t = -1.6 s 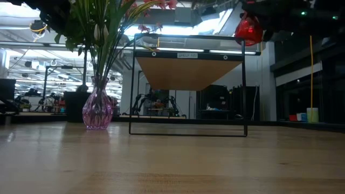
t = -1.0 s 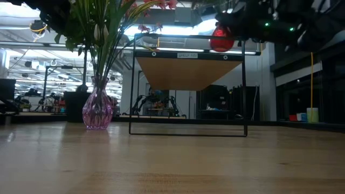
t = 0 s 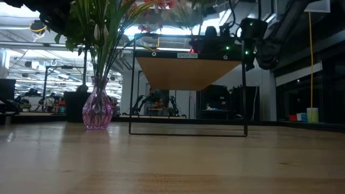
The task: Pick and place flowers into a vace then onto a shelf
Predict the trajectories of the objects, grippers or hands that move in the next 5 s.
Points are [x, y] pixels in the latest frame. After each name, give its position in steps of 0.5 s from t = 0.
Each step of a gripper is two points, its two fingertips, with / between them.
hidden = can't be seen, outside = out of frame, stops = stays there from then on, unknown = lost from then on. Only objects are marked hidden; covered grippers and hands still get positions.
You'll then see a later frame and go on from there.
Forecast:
robot's right gripper: [188, 39]/[190, 43] [179, 48]/[182, 51] [177, 54]/[180, 57] [177, 55]/[181, 58] [177, 58]/[181, 60] [175, 60]/[181, 64] [175, 60]/[180, 63] [175, 59]/[181, 62] [175, 59]/[181, 62] [175, 60]/[180, 62] [181, 57]/[186, 59]

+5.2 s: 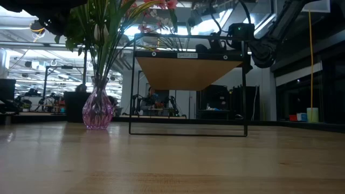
robot's left gripper: outside outside outside outside outside [64, 22]/[50, 8] [86, 41]/[81, 33] [81, 55]/[78, 50] [89, 76]/[94, 76] [93, 83]/[101, 83] [99, 90]/[110, 91]
robot's right gripper: [182, 58]/[187, 60] [186, 52]/[191, 54] [194, 45]/[200, 46] [214, 28]/[214, 30] [227, 4]/[227, 4] [253, 14]/[253, 14] [257, 36]/[257, 36] [254, 29]/[253, 29] stops

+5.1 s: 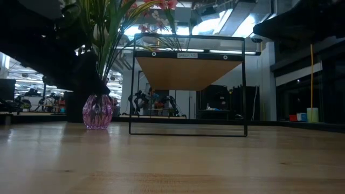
purple glass vase with flowers: [98, 105] [98, 105] [98, 104] [98, 104] [98, 104] [97, 69] [112, 51] [136, 44] [161, 38] [174, 39] [184, 42]
robot's left gripper: [99, 91]/[110, 92] [99, 89]/[107, 90] [102, 89]/[109, 89] [102, 89]/[109, 90] [105, 90]/[110, 90] [101, 68]/[104, 67] [112, 12]/[114, 8] [143, 6]/[146, 2] [163, 25]/[165, 21] [184, 26]/[186, 23] [186, 27]/[189, 24]

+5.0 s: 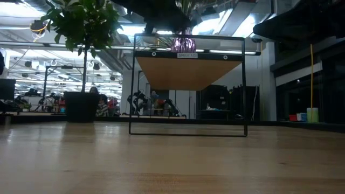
robot's left gripper: [186, 27]/[189, 24] [187, 27]/[191, 23] [188, 26]/[191, 22] [186, 32]/[189, 29] [186, 32]/[191, 27] [186, 30]/[190, 25] [182, 29]/[187, 24] [181, 30]/[185, 26] [167, 25]/[170, 20] [132, 28]/[131, 26] [99, 31]/[99, 31]
robot's right gripper: [254, 27]/[253, 27] [254, 27]/[253, 27] [254, 27]/[253, 27] [254, 27]/[253, 27] [254, 27]/[253, 27] [254, 27]/[253, 27] [254, 27]/[253, 27] [254, 27]/[253, 27] [254, 28]/[253, 29] [257, 22]/[257, 23] [259, 6]/[258, 6]

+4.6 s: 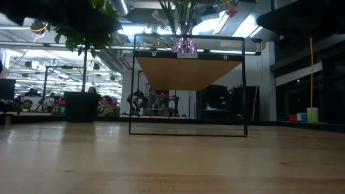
robot's left gripper: [124, 27]/[123, 25] [95, 34]/[95, 34] [86, 40]/[86, 40] [89, 41]/[89, 41] [92, 45]/[92, 45] stops
robot's right gripper: [257, 19]/[257, 19] outside/[259, 0] outside outside [284, 9]/[284, 10] [292, 13]/[292, 13] [305, 14]/[305, 14] [305, 14]/[304, 14] [304, 15]/[303, 16] [286, 33]/[285, 33] [287, 34]/[287, 34]

